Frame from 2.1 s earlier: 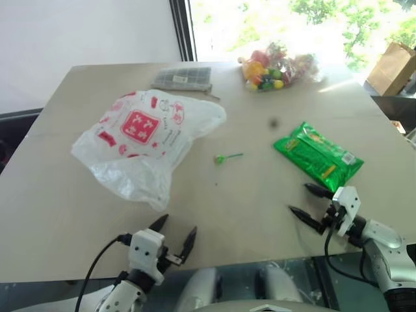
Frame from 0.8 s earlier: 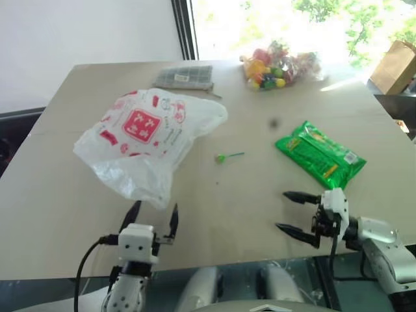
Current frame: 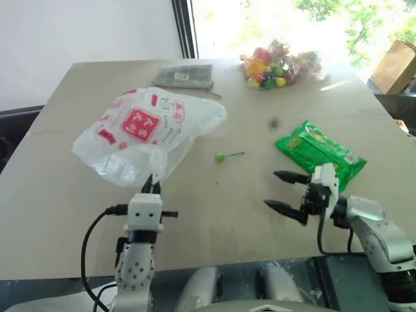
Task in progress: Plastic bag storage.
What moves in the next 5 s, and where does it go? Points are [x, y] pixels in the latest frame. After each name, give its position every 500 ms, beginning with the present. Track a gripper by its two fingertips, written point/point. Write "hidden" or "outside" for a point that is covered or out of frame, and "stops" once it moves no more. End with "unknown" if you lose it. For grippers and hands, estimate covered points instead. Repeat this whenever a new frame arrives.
white plastic bag with red print: [146, 134] [140, 135] [136, 138] [138, 138] [140, 127] [135, 128] [130, 134] [129, 136] [132, 135] [153, 119] [189, 118]
green lollipop: [227, 157] [224, 156] [220, 148] [220, 138] [220, 138] [209, 139] [208, 140] [208, 140] [208, 140] hidden hidden
green snack packet: [320, 156] [317, 152] [313, 150] [313, 150] [314, 149] [304, 147] [302, 146] [303, 147] stops
left gripper: [153, 173]/[158, 179] [150, 179]/[155, 186] [140, 187]/[145, 192] [126, 188]/[132, 192] [139, 136]/[144, 135] [144, 129]/[148, 127] [118, 156]/[122, 155] [107, 175]/[112, 175] [112, 180]/[117, 180] [184, 128]/[188, 127] [243, 134]/[247, 134]
right gripper: [264, 201]/[273, 172] [239, 164]/[250, 142] [231, 159]/[240, 144] [229, 153]/[237, 148] [236, 153]/[243, 146] [219, 146]/[230, 125] [205, 143]/[214, 127] [201, 143]/[207, 131] [205, 137]/[209, 130] [237, 112]/[244, 106] [285, 94]/[292, 91]

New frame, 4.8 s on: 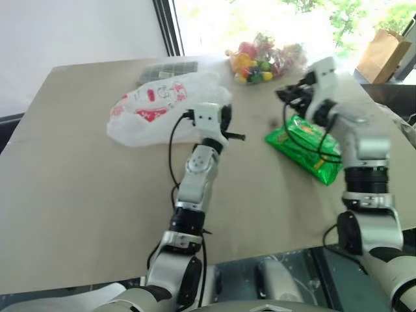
white plastic bag with red print: [168, 110] [210, 125] [210, 125] [211, 125] [214, 125] stops
green snack packet: [308, 150] [303, 147] [309, 148] [313, 149] [314, 151] [313, 149] [325, 143] [340, 136] [357, 125] [329, 106] [285, 143]
left gripper: [226, 106]/[230, 105] [253, 162]/[256, 164] [214, 165]/[219, 164] [187, 164]/[193, 162] [180, 162]/[186, 162] [185, 162]/[192, 162] [187, 163]/[193, 163] [188, 165]/[194, 165] [188, 165]/[194, 165] [189, 163]/[194, 163] [189, 161]/[195, 161]
right gripper: [276, 92]/[284, 88] [284, 101]/[290, 97] [232, 120]/[238, 116] [208, 142]/[220, 128] [274, 136]/[294, 116] [312, 165]/[333, 146] [334, 163]/[350, 149] [355, 150]/[363, 142] [376, 133]/[380, 129] [352, 110]/[356, 105] [300, 139]/[304, 134]

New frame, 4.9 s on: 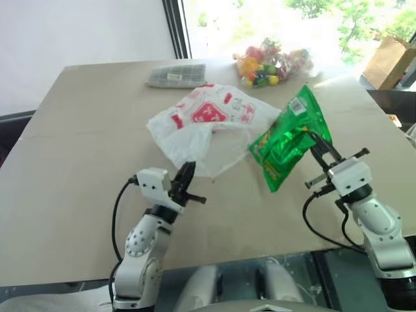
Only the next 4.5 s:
white plastic bag with red print: [215, 127] [214, 127] [213, 127] [207, 121] [209, 117] [209, 118] [210, 116] [212, 116] [215, 85] [217, 55]
green snack packet: [291, 138] [259, 166] [238, 162] [222, 130] [210, 116] [202, 120] [203, 118] [204, 118] [213, 102] [222, 86]
left gripper: [189, 162]/[195, 162] [190, 159]/[196, 159] [191, 162]/[197, 162] [192, 165]/[198, 164] [192, 167]/[197, 166] [192, 168]/[197, 166] [195, 161]/[201, 159] [192, 157]/[199, 159] [150, 86]/[158, 87] [109, 14]/[116, 14]
right gripper: [305, 136]/[308, 131] [281, 150]/[285, 146] [259, 145]/[263, 140] [244, 116]/[249, 110] [225, 127]/[237, 116] [248, 131]/[265, 110] [274, 120]/[297, 112] [276, 116]/[281, 116] [295, 63]/[301, 63] [315, 11]/[320, 11]

